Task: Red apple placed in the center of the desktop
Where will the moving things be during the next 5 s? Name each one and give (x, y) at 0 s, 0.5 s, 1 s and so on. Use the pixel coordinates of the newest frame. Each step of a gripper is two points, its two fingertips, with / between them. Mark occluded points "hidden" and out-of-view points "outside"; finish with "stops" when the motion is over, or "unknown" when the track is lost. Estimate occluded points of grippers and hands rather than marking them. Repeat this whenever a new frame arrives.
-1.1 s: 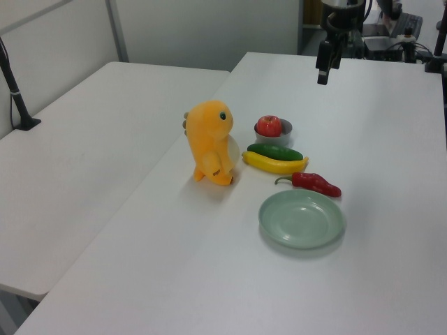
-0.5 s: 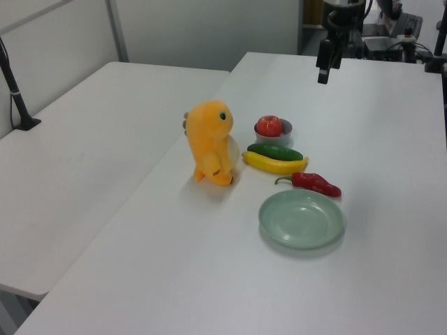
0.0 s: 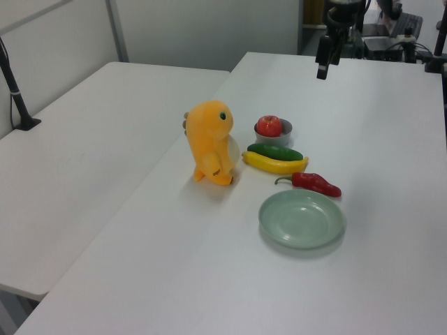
gripper: (334, 65)/(322, 78) (326, 66)/(313, 79) (314, 80)/(300, 92) (302, 93)/(288, 107) (291, 100)/(278, 114) (282, 101)/(269, 115) (278, 108)/(265, 124) (280, 122)/(269, 139) (278, 124)/(269, 139) (277, 123)/(269, 139) (275, 119)/(266, 134)

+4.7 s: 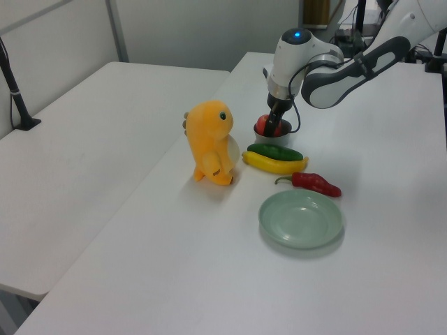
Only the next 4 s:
red apple: (269, 126) (264, 116) (293, 107) (318, 115) (335, 141) (341, 156) (352, 160) (349, 159) (349, 158)
gripper: (277, 123)/(268, 138) (272, 113)/(263, 127) (297, 93)/(288, 108) (330, 109)/(323, 125) (344, 138)/(340, 155) (348, 149)/(346, 166) (348, 146)/(346, 167) (348, 121)/(348, 141) (343, 71)/(338, 89)

